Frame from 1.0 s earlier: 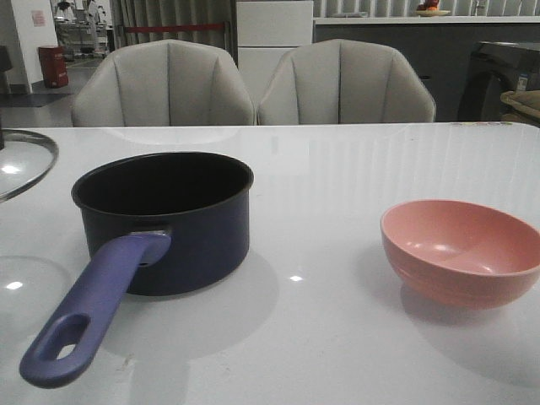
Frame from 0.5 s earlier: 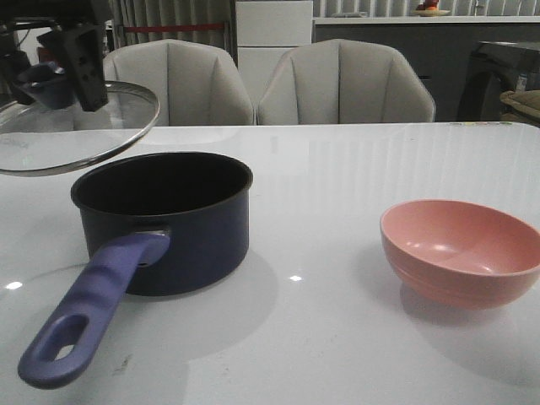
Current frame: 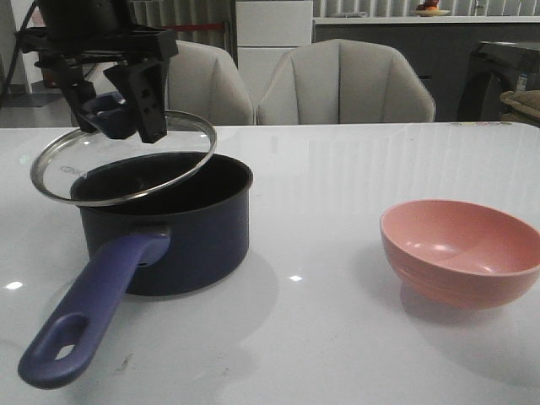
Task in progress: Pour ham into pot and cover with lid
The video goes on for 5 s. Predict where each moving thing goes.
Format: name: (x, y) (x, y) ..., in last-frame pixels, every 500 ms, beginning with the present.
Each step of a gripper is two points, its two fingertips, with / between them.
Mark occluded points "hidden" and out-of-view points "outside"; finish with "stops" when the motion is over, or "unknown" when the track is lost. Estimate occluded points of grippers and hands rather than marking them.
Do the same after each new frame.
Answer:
glass lid with blue knob: (123, 155) (138, 161) (153, 166) (164, 170) (164, 167) (163, 164) (160, 171) stops
black robot gripper: (89, 127)/(154, 137) (106, 133)/(168, 144) (122, 140)/(183, 152) (135, 144)/(195, 157) (134, 140)/(193, 154) (133, 136)/(192, 151) (128, 143)/(191, 158) (124, 144)/(189, 159) (113, 98)/(179, 111) (37, 83)/(83, 96) outside

